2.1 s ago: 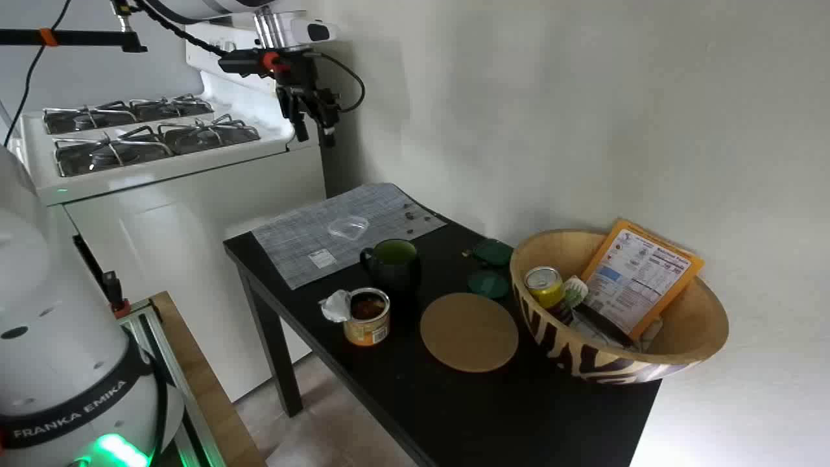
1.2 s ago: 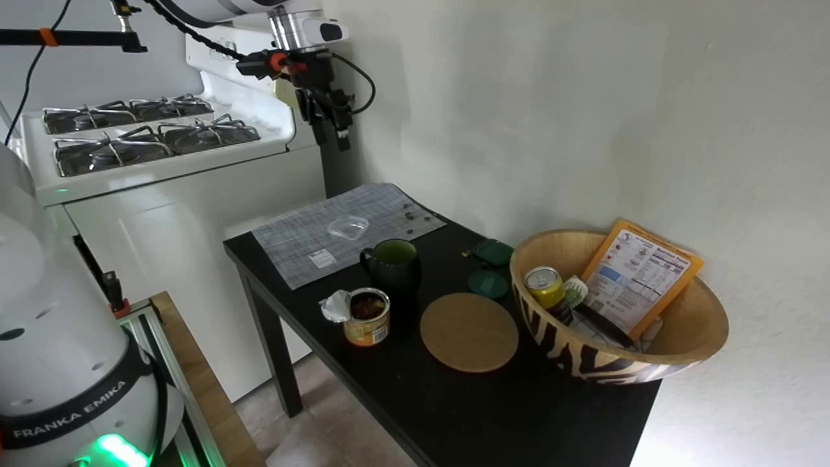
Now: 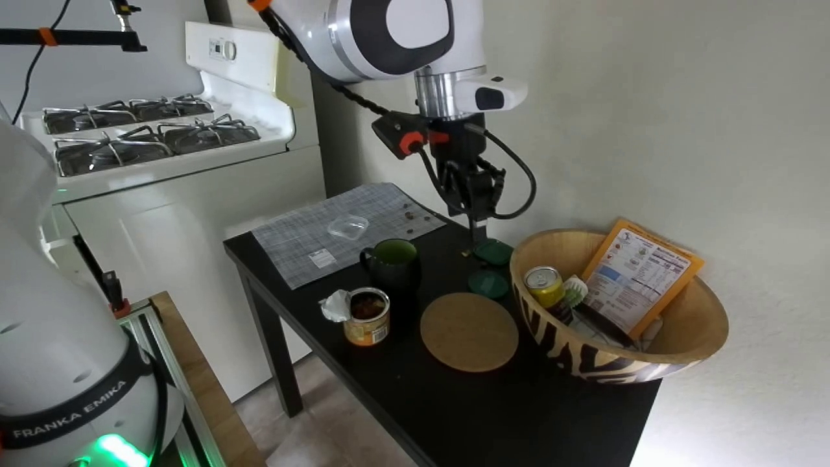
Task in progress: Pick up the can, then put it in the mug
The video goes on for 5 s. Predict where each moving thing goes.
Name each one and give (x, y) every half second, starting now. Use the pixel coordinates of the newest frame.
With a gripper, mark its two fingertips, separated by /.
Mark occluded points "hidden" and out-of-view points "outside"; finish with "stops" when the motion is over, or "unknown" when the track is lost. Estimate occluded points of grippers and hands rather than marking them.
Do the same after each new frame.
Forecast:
yellow and blue can: (554, 305) (554, 305) (554, 305) (554, 305) (554, 305) (554, 305) (554, 305) (559, 291) (560, 244) (510, 171) (445, 147)
gripper: (480, 239)/(457, 216) (517, 265)/(500, 242) (511, 260)/(498, 235) (539, 258)/(525, 231) (545, 283)/(533, 250) (550, 295)/(538, 262) (549, 298)/(540, 273) (551, 294)/(542, 272) (569, 231)/(560, 210) (518, 143)/(507, 124) (430, 136)/(421, 116)

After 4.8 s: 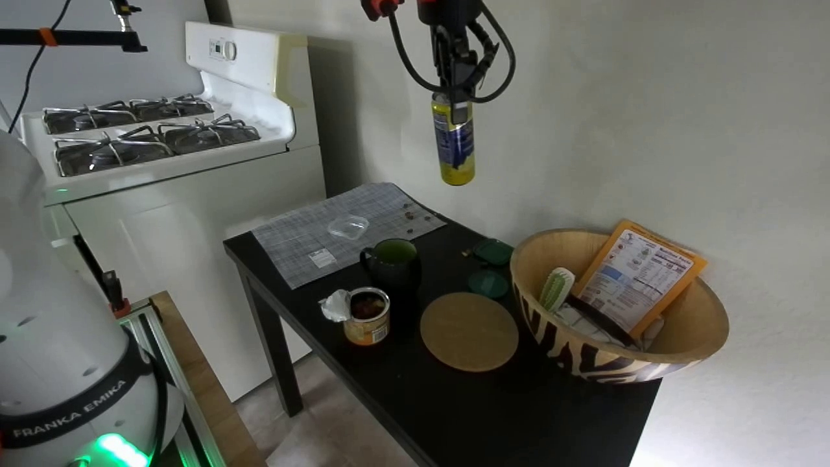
yellow and blue can: (454, 137) (432, 160) (410, 183) (393, 202) (391, 208) (390, 215) (390, 224) (393, 229) (395, 236) (394, 242) (397, 245)
gripper: (460, 123)/(450, 105) (417, 154)/(410, 134) (404, 173)/(395, 156) (401, 189)/(392, 172) (396, 192)/(387, 176) (396, 201)/(388, 185) (396, 209)/(388, 193) (398, 214)/(391, 198) (400, 221)/(393, 205) (400, 226)/(393, 211) (403, 231)/(395, 215)

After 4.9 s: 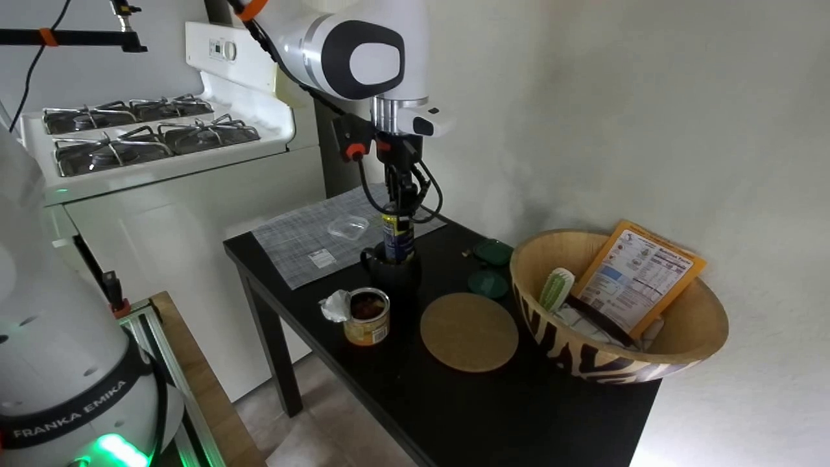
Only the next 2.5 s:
gripper: (404, 229)/(396, 213) (399, 235)/(392, 220) (397, 240)/(391, 225) (399, 246)/(392, 230) (400, 249)/(393, 231) (410, 230)/(398, 207)

